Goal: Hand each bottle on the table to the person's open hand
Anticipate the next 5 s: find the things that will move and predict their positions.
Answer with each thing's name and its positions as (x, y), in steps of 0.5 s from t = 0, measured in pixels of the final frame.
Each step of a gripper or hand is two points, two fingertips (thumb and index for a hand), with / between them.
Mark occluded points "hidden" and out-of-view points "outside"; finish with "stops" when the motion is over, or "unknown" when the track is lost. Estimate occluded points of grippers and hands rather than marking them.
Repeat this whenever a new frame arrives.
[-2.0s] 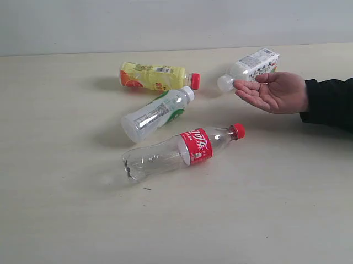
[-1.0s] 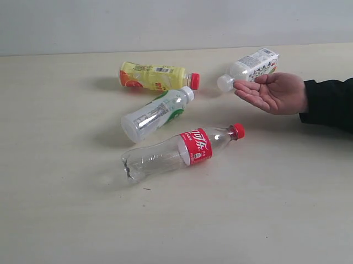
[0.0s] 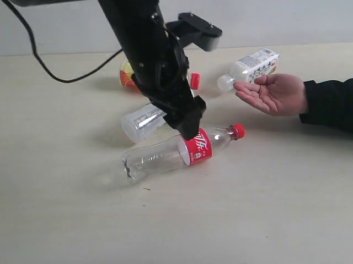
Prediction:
clear cola bottle with red label: (181, 152) (181, 152) (181, 152) (182, 152) (181, 138) (258, 102) (279, 85) (265, 83) (263, 85) (265, 86) (267, 88)
person's hand: (255, 81)/(233, 84) (254, 81)/(233, 85) (254, 82)/(233, 85) (254, 82)/(233, 86) (254, 83)/(233, 87) (254, 84)/(233, 87) (254, 84)/(233, 88) (255, 84)/(234, 89) stops
robot's left gripper: (170, 111)/(195, 144) (170, 135)/(187, 172) (166, 154)/(182, 191) (171, 161)/(180, 182) (171, 152)/(187, 169) (246, 122)/(279, 134) (291, 96)/(325, 89) (277, 107)/(302, 96) (264, 105)/(289, 96) (274, 109)/(299, 99) (271, 109)/(305, 96)

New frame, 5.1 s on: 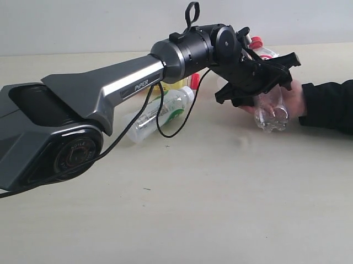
clear cola bottle with red label: (267, 88) (268, 89) (269, 90) (269, 90) (296, 78) hidden hidden hidden hidden hidden hidden
person's hand: (259, 84)/(236, 92) (260, 83)/(236, 91) (262, 83)/(237, 89) (263, 82)/(238, 86) (279, 70)/(265, 76) (299, 67)/(291, 77) (315, 75)/(304, 87) (331, 83)/(317, 98) (277, 86)/(259, 93) (258, 91)/(236, 95) (258, 91)/(236, 96)
robot's left gripper: (270, 110)/(307, 95) (272, 114)/(315, 99) (265, 120)/(311, 109) (258, 98)/(308, 90) (255, 47)/(282, 47) (239, 74)/(240, 74) (183, 73)/(183, 73) (142, 84)/(142, 85) (135, 83)/(152, 96) (145, 98)/(176, 126) (146, 105)/(176, 133)

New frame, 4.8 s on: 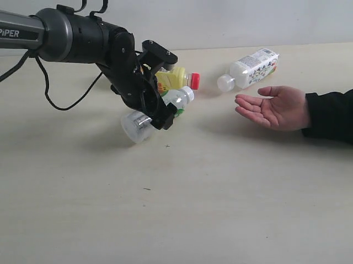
white bottle with green label: (157, 114) (157, 114) (157, 114) (157, 116) (178, 113) (248, 104) (295, 77) (283, 85) (272, 93) (271, 97) (271, 98)
robot's left gripper: (146, 105)/(176, 133) (146, 106)/(175, 134) (147, 117)/(171, 139) (149, 121)/(168, 137) (160, 125)/(185, 141) (242, 117)/(287, 128) (292, 99)/(340, 101) (279, 113)/(316, 103) (274, 117)/(308, 107) (271, 121)/(313, 108) (269, 124)/(318, 108)

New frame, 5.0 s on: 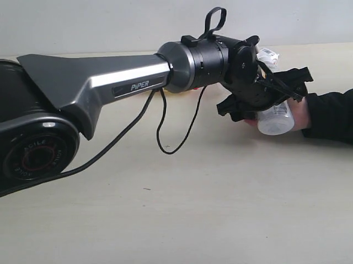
white bottle with green label: (271, 98) (271, 98) (287, 94) (346, 77) hidden hidden hidden hidden hidden hidden hidden
person's hand: (262, 91)/(239, 100) (264, 90)/(242, 98) (277, 81)/(259, 89) (320, 54)/(318, 76) (324, 57)/(315, 76) (327, 59)/(312, 75) (257, 89)/(244, 88) (257, 88)/(239, 91) stops
robot's left gripper: (269, 124)/(318, 108) (271, 106)/(327, 91) (271, 80)/(301, 78) (251, 63)/(252, 64) (151, 75)/(151, 76) (85, 68)/(85, 68) (89, 61)/(90, 62) (101, 66)/(102, 66) (101, 95)/(101, 95) (101, 104)/(101, 104) (129, 33)/(129, 33)

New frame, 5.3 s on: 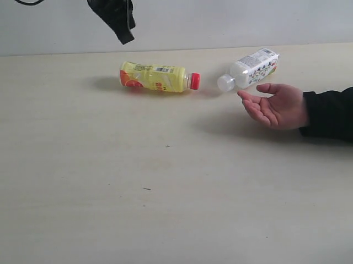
yellow bottle with red cap: (158, 78) (158, 78) (158, 78) (158, 78) (158, 78) (159, 77) (154, 62) (151, 40) (162, 41) (173, 42) (226, 58)
robot's left gripper: (139, 31)/(140, 32) (152, 45)/(152, 45) (155, 28)/(151, 63) (155, 49)/(151, 81) (154, 60)/(149, 91) (155, 65)/(151, 96) (152, 60)/(154, 81) (127, 37)/(143, 53) (100, 41)/(124, 54) (166, 70)/(195, 63) (258, 96)/(297, 80)

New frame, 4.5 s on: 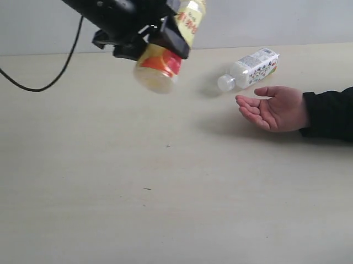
yellow bottle with red cap: (173, 42) (226, 58) (275, 75) (268, 67) (265, 82) (268, 88) (271, 91) (271, 94) (269, 98) (269, 98) (275, 94)
person's hand: (254, 91)/(236, 97) (255, 92)/(236, 98) (256, 92)/(237, 98) (256, 91)/(237, 97) (258, 90)/(239, 98) (260, 89)/(240, 99) (261, 89)/(241, 100) (262, 89)/(241, 101) (263, 88)/(241, 102) (264, 88)/(240, 104) (271, 83)/(251, 93)
robot's left gripper: (166, 70)/(195, 63) (258, 96)/(297, 80) (284, 110)/(322, 95) (264, 96)/(301, 86) (263, 116)/(298, 106) (268, 125)/(304, 119) (269, 123)/(304, 116) (273, 128)/(307, 119) (268, 128)/(309, 114) (270, 121)/(315, 108) (257, 114)/(293, 114)

